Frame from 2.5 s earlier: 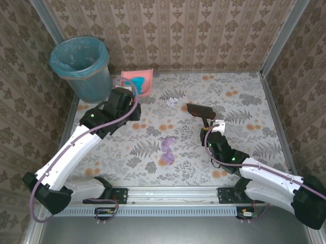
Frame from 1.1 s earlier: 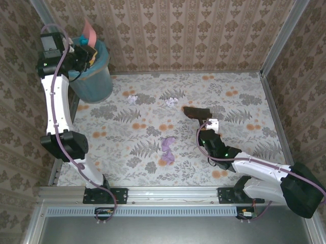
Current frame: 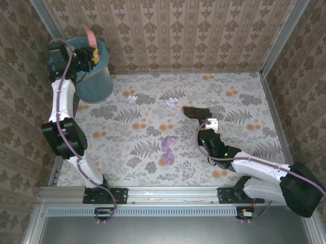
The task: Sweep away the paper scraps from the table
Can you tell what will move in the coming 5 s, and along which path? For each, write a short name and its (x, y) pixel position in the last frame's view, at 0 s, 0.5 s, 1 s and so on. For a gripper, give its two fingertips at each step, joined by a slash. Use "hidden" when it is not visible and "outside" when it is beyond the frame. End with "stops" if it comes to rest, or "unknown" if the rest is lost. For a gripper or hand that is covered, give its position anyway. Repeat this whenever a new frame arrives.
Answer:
pink dustpan: (92, 41) (95, 36) (121, 35) (153, 77) (140, 109) (127, 110) (113, 110) (104, 111) (106, 111) (108, 111) (153, 121)
brown hand brush: (199, 115) (199, 115) (199, 115) (200, 113) (200, 111) (184, 125) (168, 139) (164, 139) (193, 125) (194, 120) (217, 122)
purple paper scrap: (168, 143) (168, 143) (168, 143) (168, 143) (168, 143) (168, 143) (168, 143) (169, 143) (193, 131) (201, 131) (202, 131)
robot's left gripper: (98, 55)/(97, 51) (97, 53)/(97, 49) (127, 49)/(128, 46) (154, 106)/(157, 105) (134, 134)/(138, 134) (124, 132)/(128, 131) (113, 132)/(117, 131) (110, 134)/(114, 133) (111, 135)/(115, 133) (113, 135)/(117, 133) (145, 138)/(149, 139)
robot's right gripper: (200, 129)/(205, 129) (200, 129)/(205, 129) (201, 129)/(206, 129) (202, 127)/(207, 127) (209, 125)/(214, 126) (193, 127)/(197, 126) (182, 148)/(185, 148) (184, 141)/(187, 143) (208, 133)/(210, 137) (212, 129)/(215, 132) (230, 132)/(234, 135)

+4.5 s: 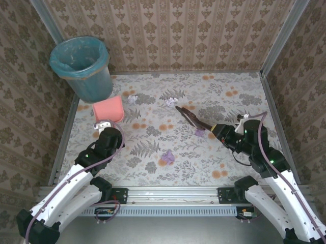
pink dustpan: (108, 111) (153, 121) (187, 131) (193, 143) (192, 145) (193, 141) (194, 139) (195, 137) (193, 128) (178, 114) (143, 104)
brown hand brush: (194, 120) (217, 122) (233, 121) (230, 118) (220, 119) (213, 123) (211, 127) (208, 132) (226, 123) (221, 116) (198, 119)
purple paper scrap: (201, 131) (202, 131) (202, 131) (202, 131) (201, 130) (200, 132) (197, 134) (195, 136) (194, 130) (181, 121) (149, 110)
robot's left gripper: (113, 135)/(117, 134) (144, 138)/(148, 139) (171, 148)/(174, 150) (177, 154)/(179, 157) (174, 152)/(176, 154) (175, 147)/(178, 149) (177, 145)/(180, 148) (178, 144)/(180, 147) (177, 140)/(180, 143) (167, 130)/(170, 133) (131, 126)/(135, 126)
robot's right gripper: (212, 129)/(215, 132) (230, 132)/(234, 135) (239, 132)/(244, 135) (237, 127)/(242, 130) (227, 124)/(233, 126) (218, 129)/(223, 131) (213, 140)/(218, 141) (222, 141)/(227, 142) (236, 137)/(240, 139) (231, 133)/(236, 134) (205, 137)/(209, 137)

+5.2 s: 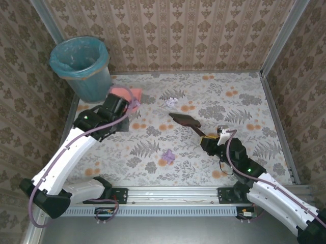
pink dustpan: (126, 101) (97, 65) (86, 48) (87, 38) (104, 39) (126, 44) (147, 48) (145, 67) (138, 90) (125, 100) (113, 103)
brown hand brush: (188, 123) (193, 119) (196, 116) (197, 115) (198, 115) (199, 115) (201, 115) (203, 115) (205, 114) (191, 127) (170, 151)
purple paper scrap: (133, 105) (100, 71) hidden hidden hidden hidden hidden hidden hidden hidden hidden
robot's left gripper: (119, 122)/(124, 122) (96, 89)/(100, 87) (90, 66)/(92, 62) (92, 53)/(92, 50) (94, 52)/(94, 48) (96, 41)/(95, 37) (142, 61)/(144, 59) (158, 115)/(161, 114) (140, 126)/(144, 126) (127, 125)/(131, 124) (118, 126)/(121, 125)
robot's right gripper: (201, 137)/(205, 137) (204, 137)/(208, 137) (208, 135)/(212, 135) (208, 135)/(212, 135) (209, 135)/(213, 135) (209, 135)/(214, 135) (210, 135)/(215, 134) (211, 135)/(215, 134) (214, 136)/(219, 136) (204, 136)/(209, 137) (197, 150)/(199, 150)

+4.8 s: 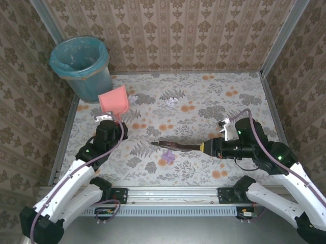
pink dustpan: (114, 102) (112, 103) (112, 105) (124, 106) (136, 108) (157, 113) (185, 123) (187, 135) stops
brown hand brush: (175, 146) (161, 159) (168, 157) (181, 145) (194, 132) (212, 121) (234, 113) (230, 114) (215, 116) (201, 123) (197, 132)
purple paper scrap: (168, 157) (168, 157) (170, 156) hidden hidden hidden (198, 123) (198, 123) (197, 123) (193, 126) (186, 135)
robot's left gripper: (119, 126)/(123, 125) (117, 127)/(121, 125) (118, 128)/(121, 126) (119, 128)/(122, 126) (126, 128)/(129, 127) (147, 127)/(151, 128) (172, 139)/(175, 141) (171, 147)/(173, 149) (168, 147)/(170, 150) (167, 144)/(170, 146) (169, 144)/(172, 146)
robot's right gripper: (201, 148)/(204, 149) (189, 155)/(191, 156) (189, 153)/(192, 154) (202, 139)/(205, 142) (214, 132)/(216, 135) (224, 126)/(226, 130) (243, 124)/(248, 127) (237, 122)/(241, 125) (216, 118)/(222, 119) (209, 127)/(215, 127) (205, 139)/(210, 139)

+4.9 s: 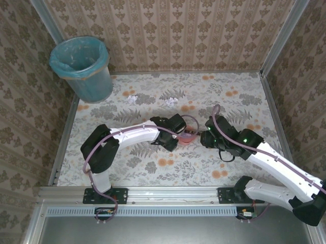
pink dustpan: (184, 135) (186, 133) (184, 128) (174, 115) (160, 103) (122, 74) (88, 47) (88, 36) (89, 30) (91, 31) (103, 32)
brown hand brush: (194, 133) (206, 129) (222, 121) (218, 115) (208, 115) (205, 116) (204, 116) (206, 116) (206, 116) (208, 116) (210, 116)
purple paper scrap: (186, 135) (186, 135) (184, 131) (176, 121) (164, 109) hidden hidden hidden hidden hidden hidden
robot's left gripper: (168, 144)/(171, 147) (170, 143)/(173, 145) (168, 139)/(171, 142) (164, 132)/(167, 135) (149, 124)/(153, 125) (126, 98)/(130, 98) (94, 68)/(98, 65) (95, 55)/(96, 51) (95, 47)/(95, 43) (96, 45)/(96, 41) (104, 52)/(104, 48)
robot's right gripper: (204, 137)/(209, 138) (216, 138)/(221, 139) (225, 134)/(231, 135) (221, 131)/(226, 132) (211, 132)/(216, 133) (205, 133)/(210, 133) (207, 131)/(213, 131) (209, 131)/(214, 131) (210, 131)/(215, 131) stops

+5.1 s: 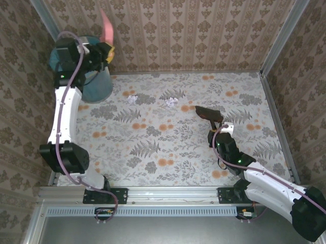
pink dustpan: (107, 32) (137, 66) (166, 101) (179, 121) (168, 121) (162, 120) (162, 120) (162, 120) (167, 121) (168, 122) (170, 122)
brown hand brush: (210, 116) (214, 117) (218, 117) (221, 116) (224, 115) (197, 95) (179, 98) (174, 112) (187, 106) (181, 113) (191, 116)
white paper scrap: (172, 102) (172, 102) (172, 102) (172, 102) (172, 102) (172, 102) (171, 103) (166, 116) (170, 117) (170, 118) (171, 122)
robot's left gripper: (113, 52)/(113, 48) (160, 85)/(162, 83) (178, 126)/(181, 127) (166, 137)/(170, 139) (154, 134)/(158, 135) (150, 134)/(154, 135) (149, 134)/(153, 135) (151, 135)/(155, 136) (155, 136)/(158, 136) stops
robot's right gripper: (212, 131)/(217, 132) (216, 131)/(221, 132) (219, 132)/(224, 133) (222, 132)/(227, 133) (223, 128)/(228, 130) (201, 100)/(206, 101) (183, 100)/(188, 100) (181, 115)/(186, 114) (193, 113)/(199, 112) (186, 118)/(192, 117) (189, 128)/(194, 126)

